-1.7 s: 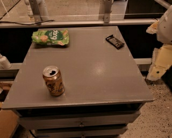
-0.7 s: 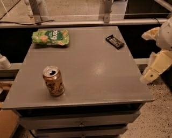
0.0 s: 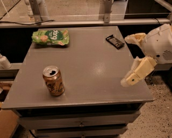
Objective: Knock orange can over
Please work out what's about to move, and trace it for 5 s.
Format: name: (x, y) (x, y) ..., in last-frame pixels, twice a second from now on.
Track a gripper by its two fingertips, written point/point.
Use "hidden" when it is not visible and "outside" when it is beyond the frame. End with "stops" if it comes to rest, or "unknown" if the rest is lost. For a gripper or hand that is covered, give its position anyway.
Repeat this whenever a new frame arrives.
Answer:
robot gripper: (123, 84)/(126, 39) (122, 84)/(124, 39) (112, 89)/(114, 44) (97, 97)/(101, 52) (82, 104)/(90, 61) (70, 105)/(84, 64) (58, 105)/(78, 68) (48, 103)/(71, 66) (41, 104)/(66, 65) (40, 107)/(63, 65) (38, 111)/(60, 65)

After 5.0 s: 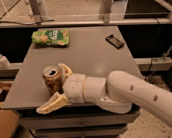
orange soda can: (54, 81) (53, 81) (53, 81) (53, 79) (53, 74) (51, 64) (40, 60) (29, 60) (28, 62) (34, 60) (42, 57)
robot gripper: (38, 111)/(60, 65) (40, 102)/(58, 67) (43, 94)/(55, 69) (44, 87)/(54, 69) (46, 83)/(55, 64) (45, 75)/(53, 54) (35, 72)/(42, 52) (24, 74)/(31, 55) (24, 76)/(30, 57) (31, 74)/(37, 55) (41, 69)/(45, 51)

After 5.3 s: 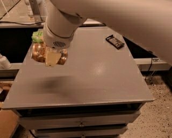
orange soda can: (49, 54) (55, 55) (59, 58) (60, 62) (59, 66) (59, 68) (59, 67) (60, 67) (59, 70) (59, 69) (58, 68)
robot gripper: (49, 66)/(52, 49) (57, 66)/(57, 50) (61, 69)/(60, 53) (63, 72)/(61, 57) (63, 76)/(60, 61) (63, 78)/(60, 63) (62, 77)/(59, 62) (65, 77)/(60, 57) (70, 81)/(61, 43) (76, 79)/(70, 37) (83, 75)/(84, 31)

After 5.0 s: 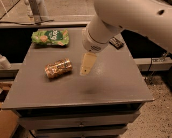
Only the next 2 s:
robot gripper: (83, 75)/(84, 31) (86, 74)/(89, 30) (89, 72)/(94, 29) (97, 70)/(105, 28) (113, 64)/(128, 25)

